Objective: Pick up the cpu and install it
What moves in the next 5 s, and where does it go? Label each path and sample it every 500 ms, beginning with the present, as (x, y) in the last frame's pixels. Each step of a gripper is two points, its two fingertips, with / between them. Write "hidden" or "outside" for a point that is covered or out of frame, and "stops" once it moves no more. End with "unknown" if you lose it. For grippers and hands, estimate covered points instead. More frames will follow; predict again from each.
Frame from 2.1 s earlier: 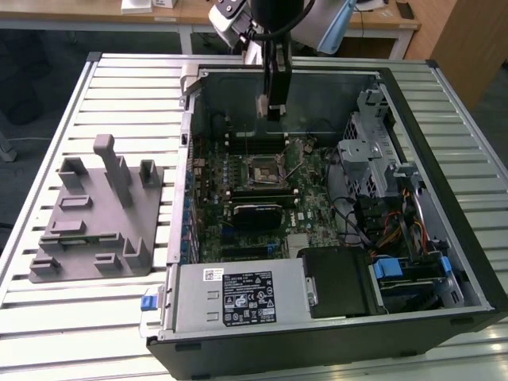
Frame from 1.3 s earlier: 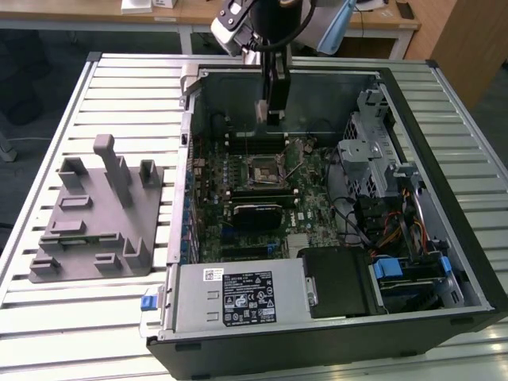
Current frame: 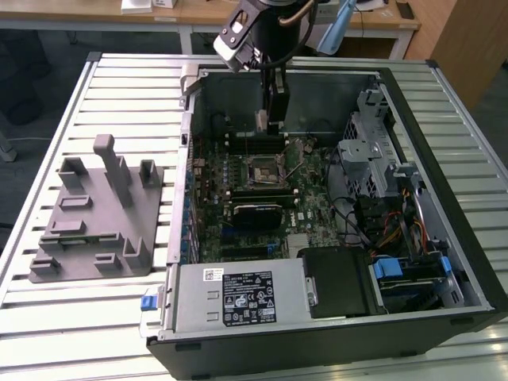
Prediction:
silver square CPU: (270, 121) (269, 125) (269, 128) (268, 131) (268, 134) (268, 138) (268, 142) (268, 145) (267, 149) (267, 152) (266, 154)
robot gripper: (272, 134)/(271, 111) (272, 138)/(270, 116) (271, 141)/(270, 119) (271, 144)/(270, 121) (271, 147)/(269, 125) (270, 151)/(269, 129) (270, 155)/(269, 133) (270, 159)/(268, 137) (270, 162)/(268, 141) (269, 165)/(268, 144) (269, 166)/(268, 146)

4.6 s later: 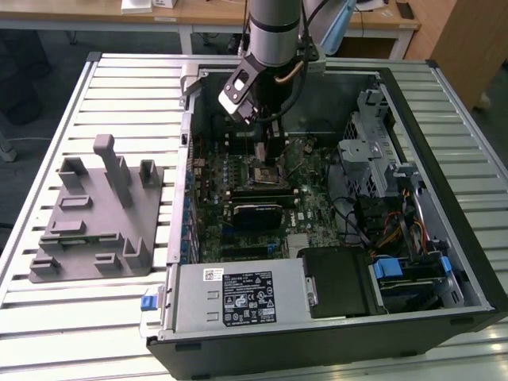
silver square CPU: (267, 152) (266, 154) (266, 156) (266, 158) (266, 160) (266, 162) (266, 163) (265, 164) stops
robot gripper: (269, 165)/(268, 144) (269, 167)/(268, 146) (269, 168)/(268, 148) (269, 170)/(267, 150) (269, 172)/(267, 152) (268, 174)/(267, 154) (268, 175)/(266, 155) (268, 176)/(266, 157) stops

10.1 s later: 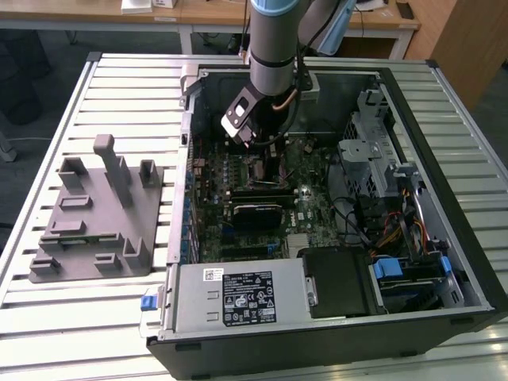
robot gripper: (268, 179)/(267, 160) (267, 175)/(266, 160) (267, 171)/(266, 160) (267, 167)/(266, 160) (267, 164)/(266, 160) (267, 162)/(266, 158) (267, 161)/(266, 157) (267, 158)/(266, 154) (268, 154)/(267, 150) (268, 150)/(267, 146) (268, 146)/(267, 142)

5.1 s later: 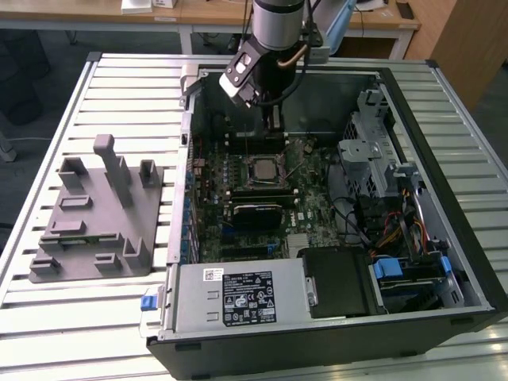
robot gripper: (268, 145)/(268, 141) (272, 146)/(271, 142) (276, 146)/(275, 142) (280, 147)/(279, 143) (285, 147)/(284, 143) (292, 147)/(291, 143) (296, 147)/(295, 143) (300, 147)/(299, 143) (304, 147)/(303, 143) (307, 147)/(306, 143) (310, 148)/(309, 144)

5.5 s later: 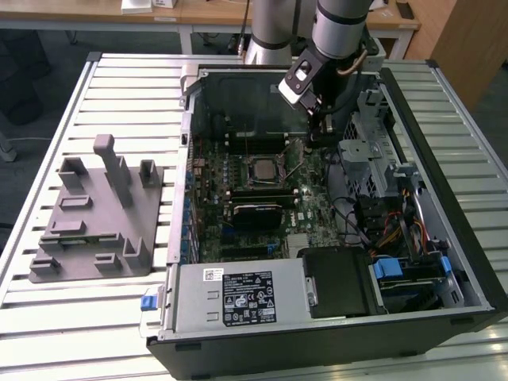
metal CPU socket load plate: (291, 158) (291, 158) (291, 158) (291, 158) (291, 158) (290, 157) (289, 157) (286, 155) (285, 155) (282, 155) (280, 155)
robot gripper: (313, 148)/(312, 144) (312, 150)/(311, 146) (310, 152)/(310, 148) (309, 154)/(308, 150) (308, 154)/(307, 150) (306, 154)/(305, 150) (303, 153)/(302, 149) (299, 152)/(298, 148) (296, 152)/(295, 148) (292, 152)/(291, 148) (288, 152)/(287, 148)

